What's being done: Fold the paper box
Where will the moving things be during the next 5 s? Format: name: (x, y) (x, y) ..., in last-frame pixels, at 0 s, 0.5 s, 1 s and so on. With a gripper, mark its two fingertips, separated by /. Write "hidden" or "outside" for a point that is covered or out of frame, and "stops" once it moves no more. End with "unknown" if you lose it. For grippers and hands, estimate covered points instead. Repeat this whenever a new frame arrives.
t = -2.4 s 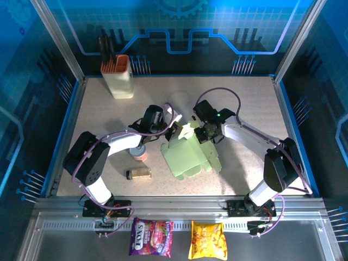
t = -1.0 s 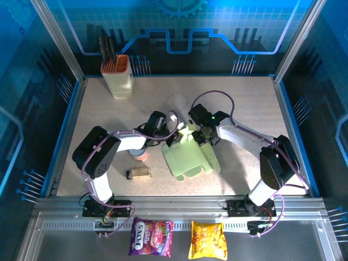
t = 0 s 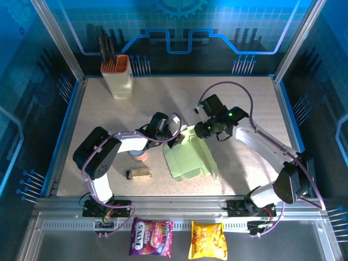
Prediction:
robot's left gripper: (184, 137)/(184, 137) (184, 137)/(185, 137) (185, 137)/(185, 138) (186, 139)/(188, 142) (188, 141)/(192, 147) (191, 141)/(195, 147) (192, 140)/(195, 146) (189, 140)/(193, 146) (185, 131)/(190, 138) (183, 128)/(187, 137) (186, 126)/(189, 136)
robot's right gripper: (199, 132)/(205, 129) (199, 136)/(205, 134) (198, 139)/(204, 138) stops

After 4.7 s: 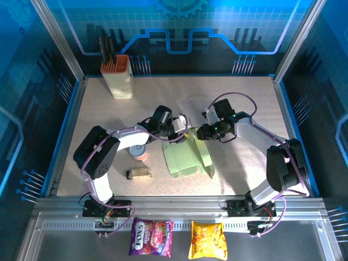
robot's left gripper: (184, 126)/(187, 136) (189, 127)/(191, 136) (191, 132)/(191, 135) (189, 136)/(190, 137) (188, 138)/(189, 140) (191, 137)/(191, 138) (191, 137)/(192, 138) (184, 138)/(188, 143) (175, 134)/(181, 139) (173, 132)/(179, 138) (173, 132)/(179, 137)
robot's right gripper: (198, 137)/(203, 137) (198, 137)/(203, 137) (198, 137)/(203, 137) (197, 138)/(202, 138) (196, 140)/(200, 140) (196, 140)/(200, 140) (197, 140)/(201, 139) (196, 140)/(202, 139) (192, 135)/(204, 132) (186, 136)/(198, 132) (188, 137)/(197, 134)

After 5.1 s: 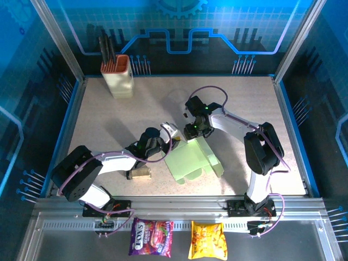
robot's left gripper: (173, 132)/(179, 137) (168, 128)/(175, 133) (162, 129)/(169, 133) (161, 129)/(169, 133) (159, 128)/(166, 132) (148, 127)/(157, 129) (143, 132)/(152, 131) (150, 128)/(158, 127) (165, 126)/(170, 125) (169, 132)/(173, 132) (171, 132)/(173, 132)
robot's right gripper: (189, 137)/(197, 134) (188, 136)/(195, 133) (183, 138)/(191, 132) (183, 139)/(190, 134) (183, 138)/(189, 133) (174, 137)/(176, 131) (172, 143)/(173, 136) (170, 136)/(173, 125) (192, 125)/(198, 123) (194, 128)/(200, 126) (197, 128)/(204, 127)

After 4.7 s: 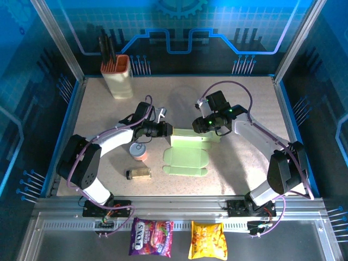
robot's right gripper: (195, 127)/(200, 126) (198, 132)/(208, 131) (194, 135)/(202, 136) (195, 133)/(203, 135) (208, 139)/(217, 142) (203, 138)/(212, 142) (203, 135)/(208, 138) (200, 135)/(206, 138) (205, 134)/(210, 135) (204, 135)/(207, 137) (200, 139)/(204, 141)

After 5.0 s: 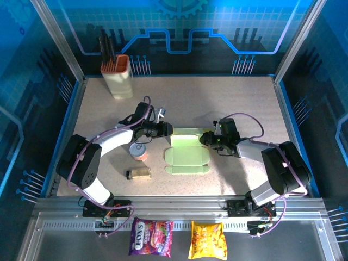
robot's left gripper: (170, 132)/(174, 131) (171, 133)/(175, 132) (171, 133)/(175, 132) (171, 133)/(175, 132) (171, 134)/(175, 133) (171, 134)/(175, 133) (171, 135)/(175, 134) (170, 145)/(176, 144) (170, 149)/(179, 148) (175, 140)/(181, 139) (176, 139)/(181, 139)
robot's right gripper: (200, 139)/(204, 140) (199, 138)/(201, 140) (197, 137)/(199, 138) (206, 138)/(211, 140) (215, 134)/(225, 134) (213, 136)/(216, 135) (209, 139)/(210, 139) (202, 131)/(203, 131) (195, 132)/(197, 132) (190, 134)/(191, 133) (189, 137)/(193, 135)

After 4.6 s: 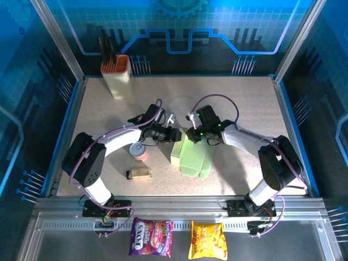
light green paper box: (194, 152) (194, 151) (194, 151) (194, 151) (194, 151) (194, 151) (194, 151) (194, 151) (190, 155) (188, 157) (188, 158)
robot's left gripper: (176, 139)/(181, 139) (176, 139)/(181, 139) (177, 139)/(181, 138) (175, 137)/(180, 136) (176, 126)/(182, 125) (177, 128)/(181, 127) (176, 128)/(181, 128) (178, 129)/(184, 128) stops
robot's right gripper: (189, 134)/(191, 133) (191, 137)/(193, 136) (189, 138)/(190, 138) (190, 138)/(191, 137) (189, 138)/(190, 138) (189, 139)/(190, 138) (189, 139)/(190, 138) (189, 139)/(190, 138) (186, 142)/(189, 140) (191, 138)/(197, 135) (191, 145)/(196, 140)

